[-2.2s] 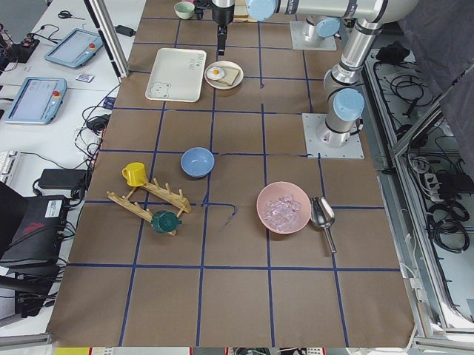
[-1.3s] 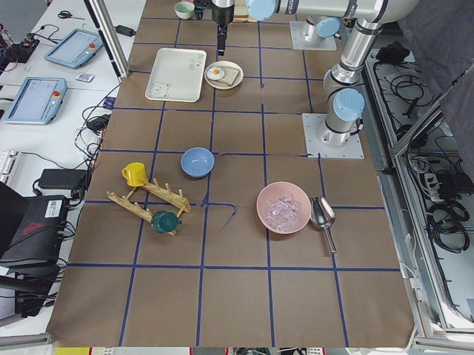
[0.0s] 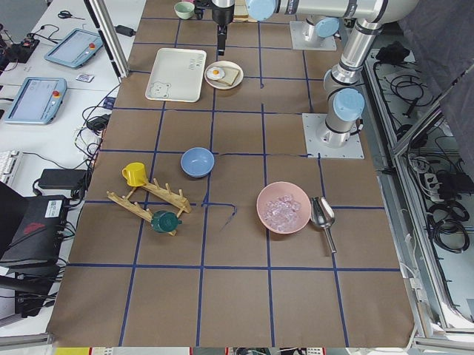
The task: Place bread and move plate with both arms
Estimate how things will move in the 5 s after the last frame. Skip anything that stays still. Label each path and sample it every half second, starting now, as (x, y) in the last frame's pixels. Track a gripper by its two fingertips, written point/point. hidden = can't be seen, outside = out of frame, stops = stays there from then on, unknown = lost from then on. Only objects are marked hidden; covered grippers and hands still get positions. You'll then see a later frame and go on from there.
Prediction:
bread slice: (239, 11) (239, 11) (239, 11) (239, 11) (239, 11) (239, 11) (239, 12) (239, 11) (238, 8) (236, 2) hidden
robot's right gripper: outside outside outside outside (229, 6)/(225, 2) (232, 9)/(229, 5) (235, 9)/(233, 7) (236, 6)/(235, 5) outside outside outside

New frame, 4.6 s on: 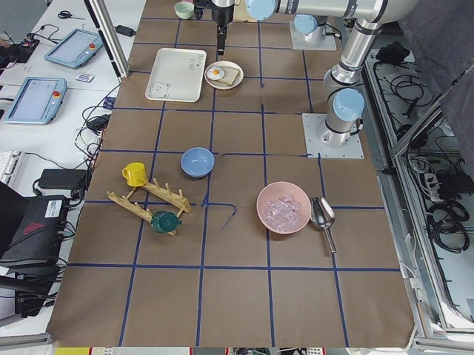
bread slice: (236, 0) hidden (223, 16) (223, 40) (224, 64) (223, 70) (222, 74) (221, 75) (221, 75) hidden hidden
robot's left gripper: (221, 55)/(221, 40) (221, 55)/(221, 40) (221, 55)/(222, 40) (221, 56)/(222, 40) (221, 56)/(222, 40) (221, 56)/(222, 41) (222, 56)/(222, 41) (222, 57)/(222, 41) (226, 65)/(225, 49) (228, 80)/(222, 66) (231, 90)/(223, 76)
robot's right gripper: outside outside (221, 10)/(221, 10) (222, 47)/(222, 46) (223, 58)/(223, 58) (224, 62)/(224, 61) (223, 60)/(223, 59) (209, 43)/(209, 38) (205, 1)/outside outside outside

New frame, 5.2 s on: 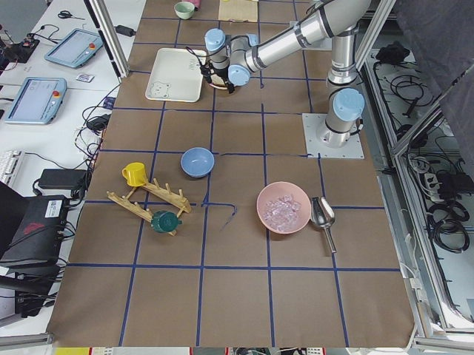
bread slice: hidden hidden hidden hidden hidden hidden (192, 60) (177, 62) (176, 70) stops
round cream plate: (224, 75) (224, 75) (223, 76) (221, 78) (215, 72) (207, 64) (193, 60) (178, 62) (177, 69) stops
robot's left gripper: (231, 92)/(224, 79) (231, 95)/(226, 85) (229, 96)/(225, 88) (226, 93)/(225, 92) (223, 89)/(223, 88) (220, 79)/(219, 79) (202, 74)/(202, 73) (185, 77)/(185, 77) (186, 84)/(185, 83) (188, 78)/(184, 68) (208, 56)/(200, 40)

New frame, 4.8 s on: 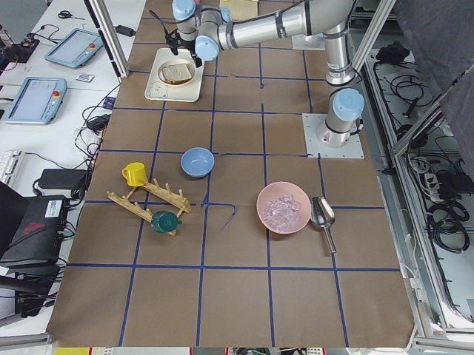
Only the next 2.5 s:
robot's left gripper: (198, 66)/(190, 51) (225, 46)/(216, 30) (237, 50)/(235, 34) (222, 52)/(224, 37) (219, 52)/(221, 36) (220, 55)/(221, 40)

